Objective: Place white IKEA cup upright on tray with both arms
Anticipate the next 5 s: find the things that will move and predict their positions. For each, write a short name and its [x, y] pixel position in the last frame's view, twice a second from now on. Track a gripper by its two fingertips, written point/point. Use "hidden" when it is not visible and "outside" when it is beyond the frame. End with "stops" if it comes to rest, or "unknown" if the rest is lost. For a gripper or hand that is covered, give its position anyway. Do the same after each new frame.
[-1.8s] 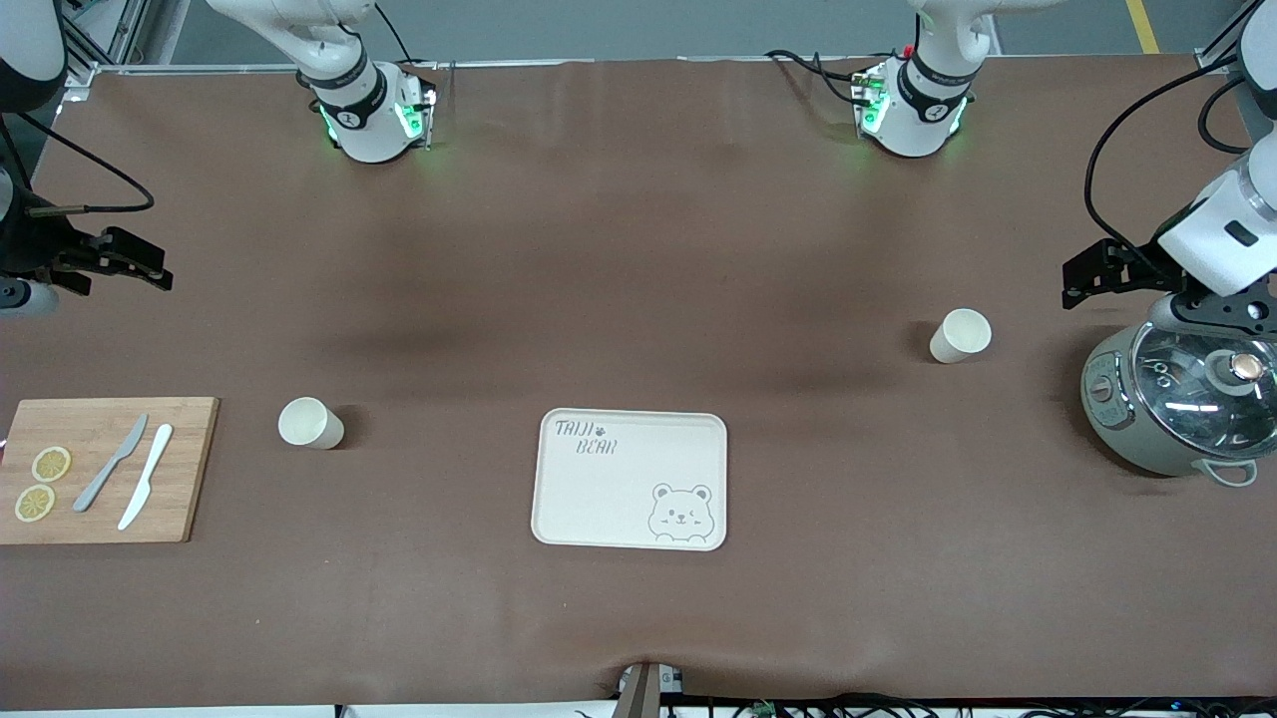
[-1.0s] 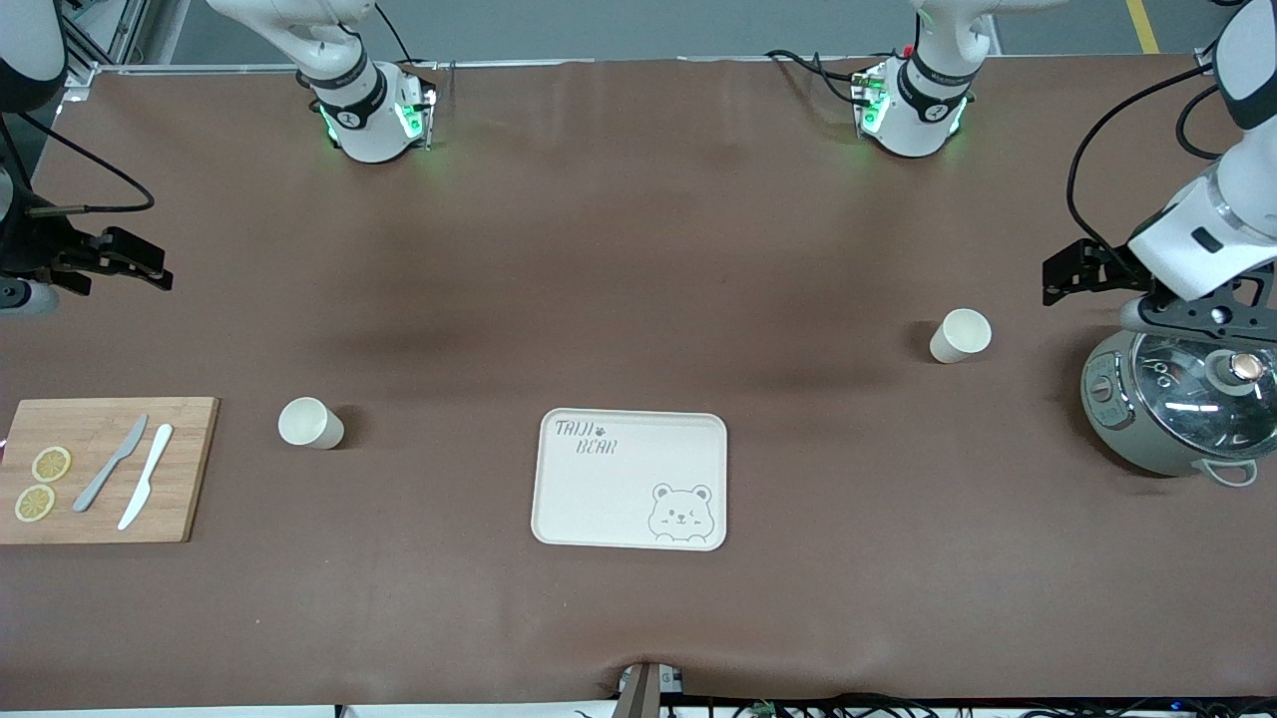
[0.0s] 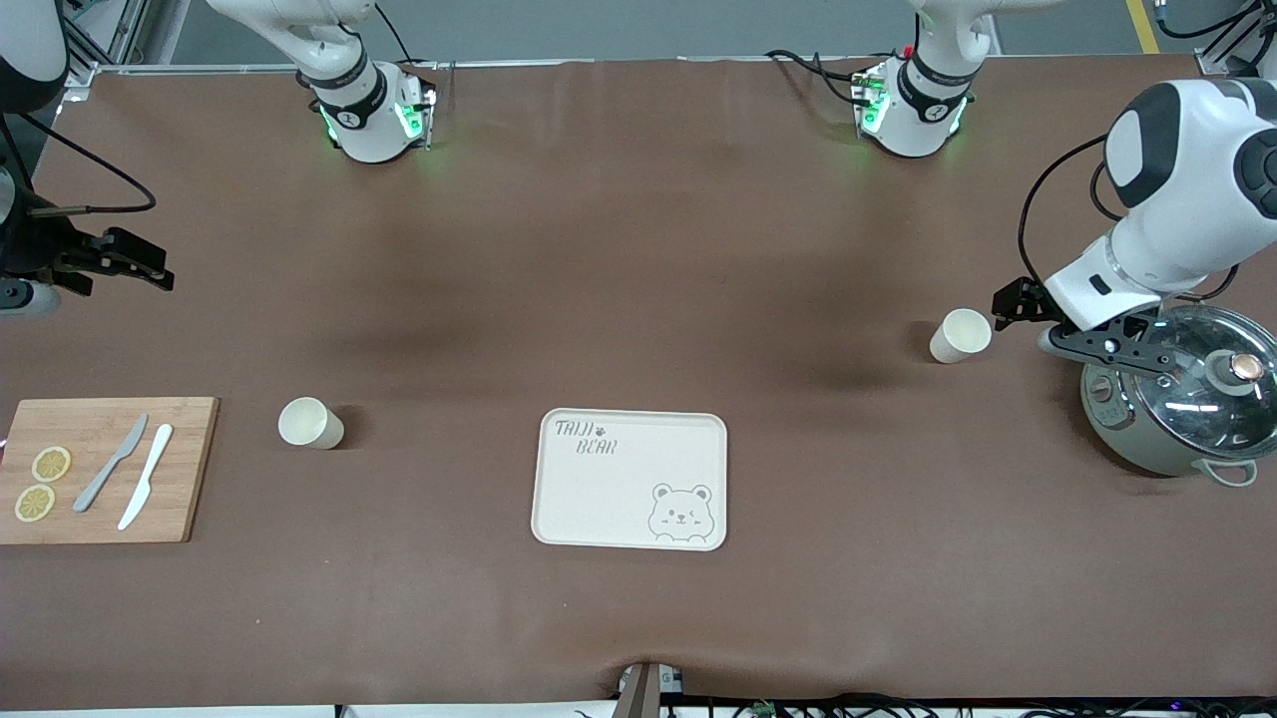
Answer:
white cup: [960, 335] [960, 335] [960, 335] [960, 335] [960, 335] [960, 335] [960, 335] [960, 335] [959, 344] [952, 355] [886, 373]
robot's left gripper: [999, 326]/[1067, 343] [1001, 335]/[1063, 350] [990, 336]/[1050, 350] [974, 340]/[1030, 353] [964, 337]/[1018, 350] [969, 331]/[1022, 344] [966, 333]/[1019, 345] [970, 342]/[1002, 349] [986, 348]/[988, 348] [970, 362]/[973, 363] [917, 377]/[920, 378]
robot's right gripper: [94, 289]/[169, 283] [96, 289]/[170, 284] [96, 289]/[171, 284] [96, 289]/[171, 284] [96, 289]/[171, 284] [97, 289]/[171, 284] [97, 291]/[172, 286] [115, 326]/[187, 324] [147, 363]/[214, 362] [177, 395]/[240, 393] [197, 425]/[257, 424]

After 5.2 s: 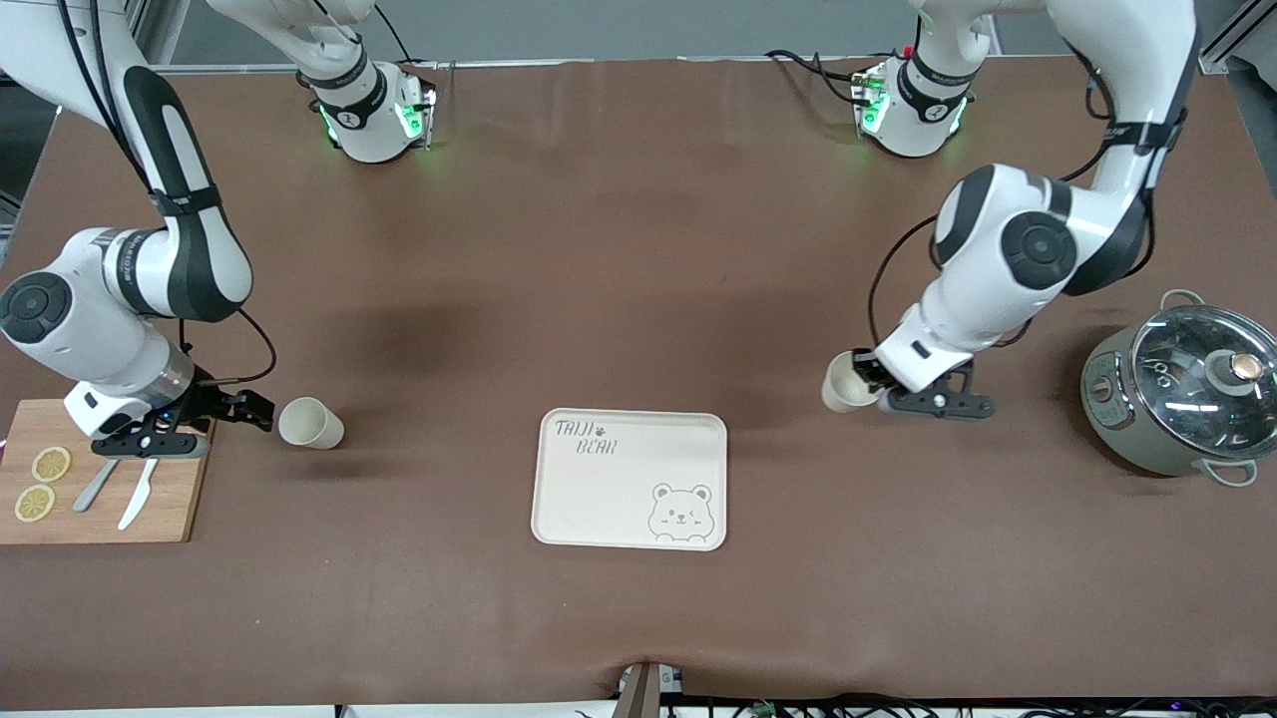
white cup: [850, 381] [796, 403] [749, 418] [704, 433] [694, 445] [686, 451] [685, 451] [683, 451] stops
robot's left gripper: [875, 387]/[878, 387] [814, 410]/[817, 410] [766, 424]/[769, 424] [724, 437]/[727, 437] [715, 452]/[718, 452] [706, 458]/[709, 458] [706, 456]/[708, 456] [701, 457]/[704, 457] [695, 455]/[698, 455] [693, 455]/[696, 455] [684, 456]/[710, 458]
robot's right gripper: [207, 426]/[266, 425] [219, 421]/[276, 420] [225, 424]/[281, 423] [237, 426]/[292, 425] [244, 426]/[298, 425] [251, 427]/[304, 426] [252, 427]/[304, 426] [270, 430]/[296, 429] [281, 431]/[286, 431] stops

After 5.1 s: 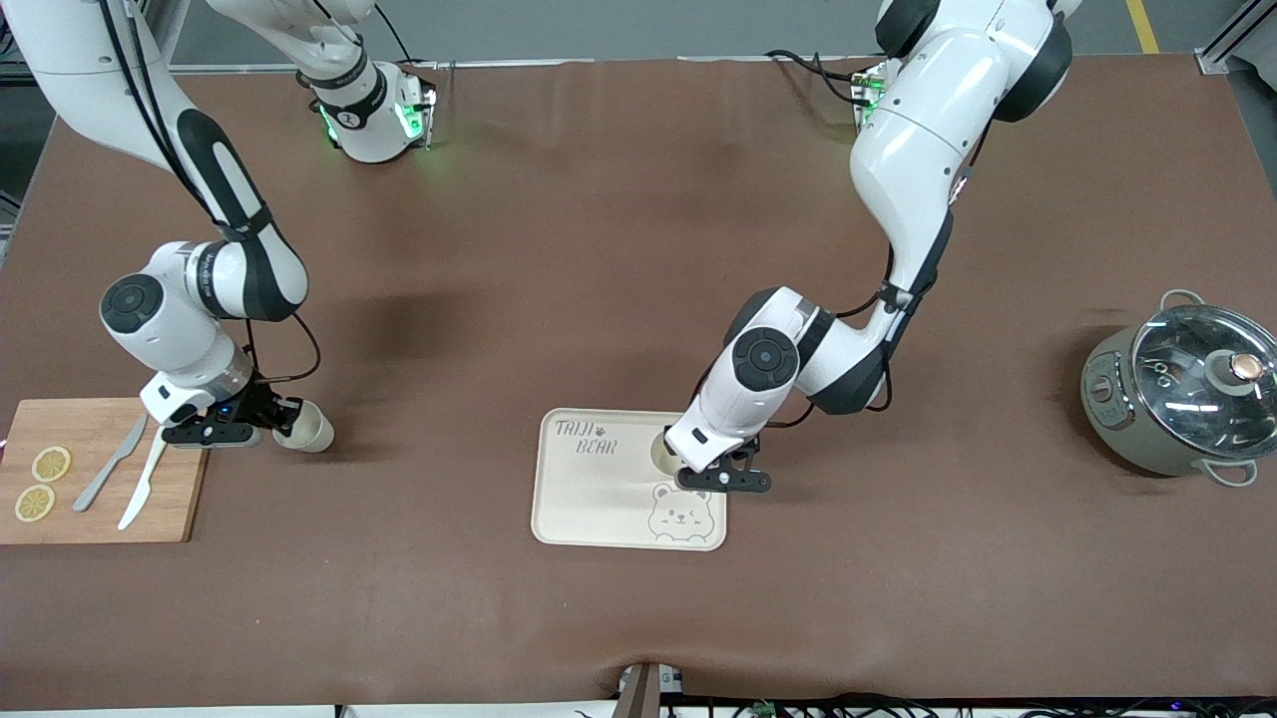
white cup: [301, 425] [307, 409] [345, 404] [408, 405] [489, 419] [542, 442] [565, 456] [573, 463] stops
robot's left gripper: [683, 457]/[711, 459] [671, 459]/[721, 462] [687, 449]/[745, 452] [783, 446]/[849, 451] [930, 443]/[1003, 451] [994, 403]/[1074, 407] [1020, 346]/[1099, 346] [1023, 326]/[1104, 325] [1008, 309]/[1085, 309] stops
robot's right gripper: [283, 430]/[285, 430] [271, 408]/[274, 408] [333, 402]/[335, 402] [383, 401]/[385, 402] [475, 413]/[477, 414] [541, 434]/[543, 435] [552, 448]/[554, 449] [562, 458]/[564, 459] [558, 455]/[568, 463] [540, 443]/[579, 473] [525, 428]/[568, 461]

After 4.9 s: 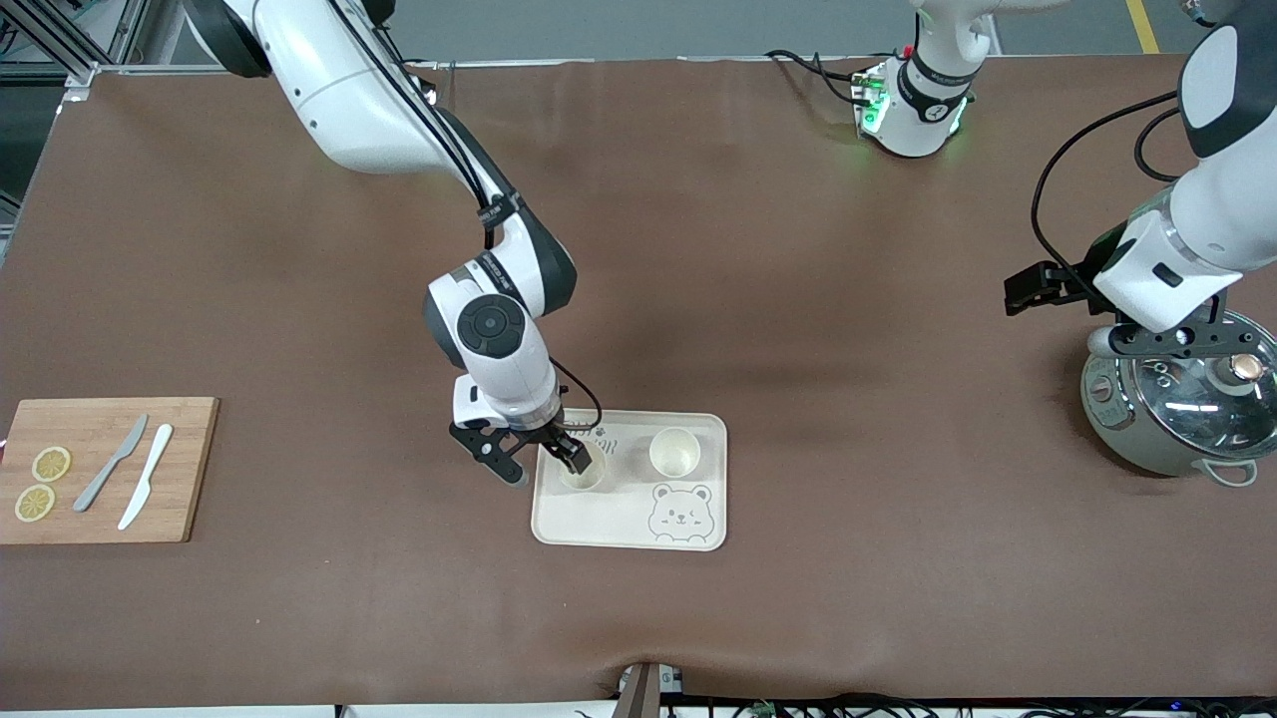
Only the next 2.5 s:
robot's left gripper: [1010, 309]/[1086, 308] [1017, 310]/[1093, 308] [1023, 326]/[1100, 324] [1019, 331]/[1098, 332] stops
robot's right gripper: [530, 433]/[572, 466] [481, 396]/[531, 431] [273, 342]/[341, 362] [142, 315]/[216, 321] [148, 305]/[219, 310] [151, 300]/[222, 305]

